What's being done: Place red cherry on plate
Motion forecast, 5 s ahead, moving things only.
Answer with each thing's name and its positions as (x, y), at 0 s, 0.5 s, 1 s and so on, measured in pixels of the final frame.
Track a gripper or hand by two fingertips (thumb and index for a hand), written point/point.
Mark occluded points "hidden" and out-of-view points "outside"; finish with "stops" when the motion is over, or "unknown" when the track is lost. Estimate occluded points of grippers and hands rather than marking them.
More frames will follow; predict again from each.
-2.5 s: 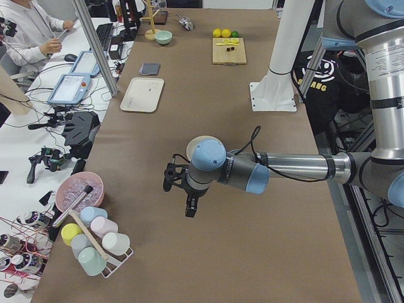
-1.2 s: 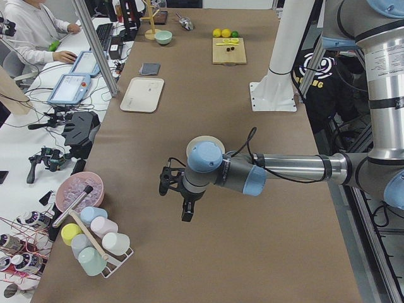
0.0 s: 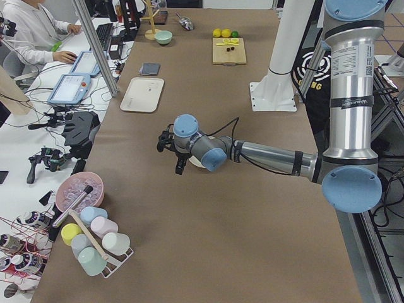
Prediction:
round cream plate: (206, 151) (206, 151) (206, 151) (206, 151) (206, 150) (207, 149) (205, 137) (202, 114) (198, 91) (202, 85) (205, 90)
robot's left gripper: (181, 172)/(187, 155) (184, 169)/(190, 153) (190, 172)/(196, 156) (193, 174)/(199, 158) (194, 173)/(199, 160) (197, 168)/(198, 166) (198, 159)/(198, 158) (191, 124)/(191, 123) (194, 97)/(194, 96) (206, 95)/(206, 94) (204, 102)/(204, 101)

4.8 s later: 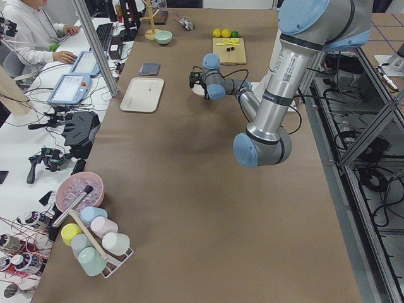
robot's left gripper: (206, 98)/(206, 98) (202, 105)/(202, 104) (201, 106)/(201, 106) (198, 109)/(199, 101) (182, 116)/(184, 102) (166, 143)/(170, 127) (168, 186)/(174, 166) (172, 200)/(176, 178) (174, 196)/(176, 174) (180, 210)/(181, 188) (185, 227)/(186, 203)

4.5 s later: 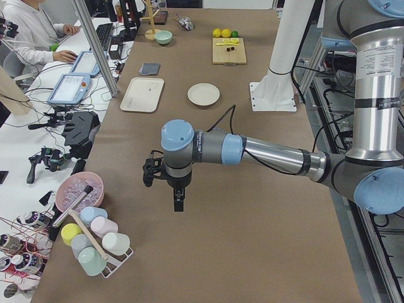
robot's left gripper: (179, 210)/(181, 187) (185, 226)/(186, 202) stops
robot's right gripper: outside outside outside (209, 2)/outside (216, 17)/(215, 11) (221, 35)/(220, 28) (225, 48)/(223, 41) (228, 49)/(226, 43) (229, 51)/(228, 44) (230, 52)/(229, 47) (230, 52)/(229, 50)

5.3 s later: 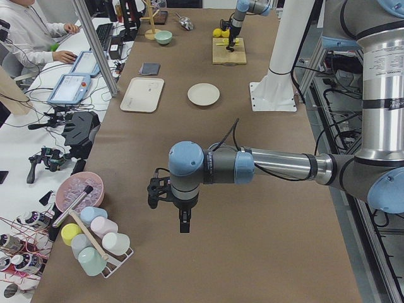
pair of dark red cherries: (230, 49) (225, 35) (218, 28) (207, 40) (206, 55) (207, 70) (208, 85) (206, 90) (205, 92) stops
hand on the left: (72, 55)/(77, 57) (72, 55)/(77, 57) (72, 55)/(77, 57) (72, 55)/(77, 57) (72, 55)/(77, 57) (72, 55)/(77, 57) (72, 55)/(77, 57) (71, 54)/(76, 57) (64, 50)/(68, 53) (56, 44)/(59, 47) (56, 44)/(59, 48)
robot's right gripper: (229, 50)/(229, 49) (226, 37)/(226, 36) (216, 26)/(216, 26) (205, 40)/(205, 39) (203, 64)/(203, 62) (200, 81)/(200, 79) (206, 87)/(206, 85) (205, 91)/(205, 90) (204, 93)/(204, 92) (203, 93)/(203, 90) (200, 91)/(200, 81)

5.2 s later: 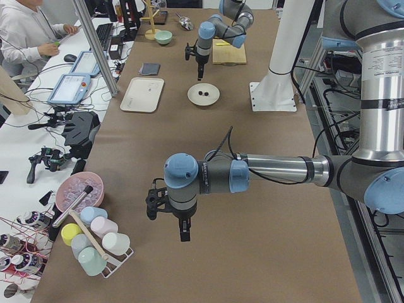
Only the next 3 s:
robot's left gripper: (186, 236)/(185, 211) (185, 234)/(184, 209) (183, 231)/(183, 206) (181, 227)/(182, 202) (180, 226)/(182, 201) (182, 227)/(184, 203) (182, 229)/(185, 205)
robot's right gripper: (199, 81)/(199, 71) (197, 54)/(196, 45) (201, 41)/(199, 33) (206, 26)/(205, 21) (208, 18)/(206, 12) (214, 10)/(211, 4) (208, 11)/(205, 6)

